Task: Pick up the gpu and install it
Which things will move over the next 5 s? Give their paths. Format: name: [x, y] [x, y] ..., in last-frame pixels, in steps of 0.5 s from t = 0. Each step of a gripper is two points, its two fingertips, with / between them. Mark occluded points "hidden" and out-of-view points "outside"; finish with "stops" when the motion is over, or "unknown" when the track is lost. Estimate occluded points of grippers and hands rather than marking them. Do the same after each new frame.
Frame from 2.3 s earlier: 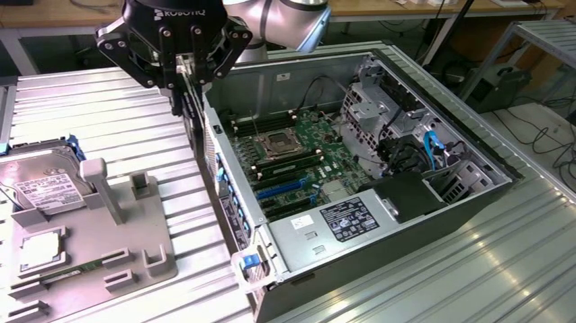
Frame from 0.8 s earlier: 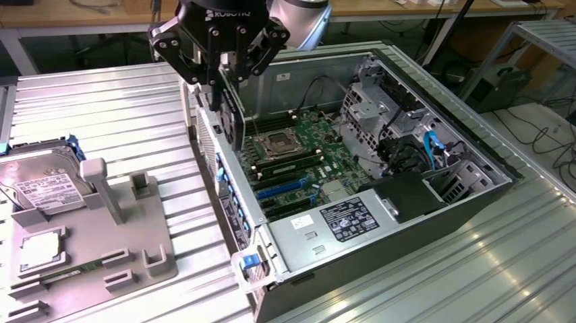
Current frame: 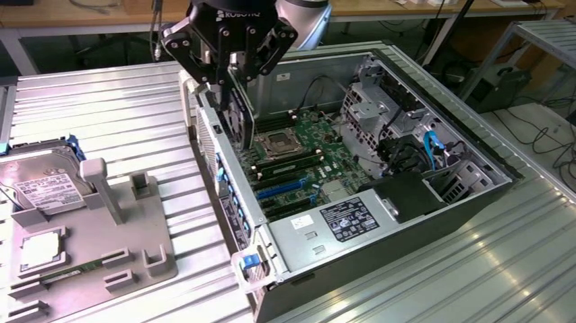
graphics card with black fan: [239, 103] [244, 103] [249, 102] [254, 101] [258, 101] [263, 100] [268, 100] [273, 99] [277, 98] [282, 98] [286, 97]
gripper: [240, 103]/[225, 105] [245, 102]/[231, 105] [249, 102]/[235, 104] [253, 101]/[240, 104] [258, 101]/[245, 103] [262, 100]/[249, 103] [267, 100]/[254, 102] [271, 99]/[258, 102] [276, 99]/[264, 101] [280, 98]/[268, 100] [285, 98]/[273, 100]

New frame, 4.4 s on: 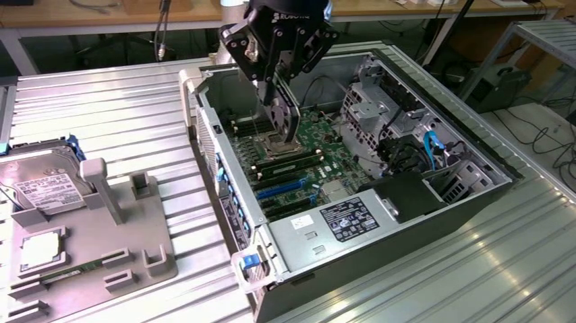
graphics card with black fan: [281, 98] [285, 97] [290, 97] [295, 96] [299, 95] [304, 94] [308, 94] [313, 93] [317, 92] [319, 92] [325, 91]
gripper: [279, 98]/[267, 101] [284, 98]/[272, 100] [288, 97]/[276, 100] [294, 96]/[282, 99] [299, 96]/[287, 98] [303, 95]/[292, 98] [309, 95]/[297, 97] [313, 94]/[302, 96] [316, 94]/[305, 96] [319, 94]/[308, 96] [325, 93]/[314, 95]

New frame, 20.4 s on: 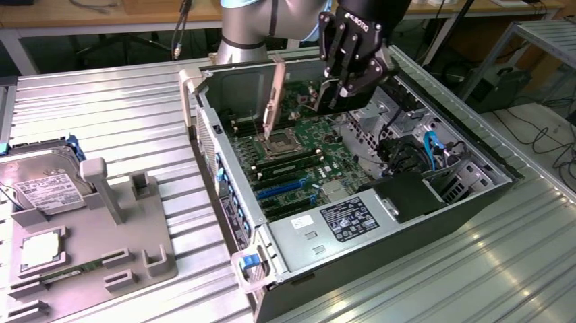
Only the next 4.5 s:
graphics card with black fan: [320, 95] [321, 96] [322, 97] [323, 98] [324, 99] [322, 103] [319, 107] stops
gripper: [330, 97]/[336, 105] [330, 98]/[337, 106] [330, 98]/[338, 106] [330, 99]/[339, 106] [330, 100]/[339, 107] [329, 104]/[338, 111] [327, 109]/[335, 116] stops

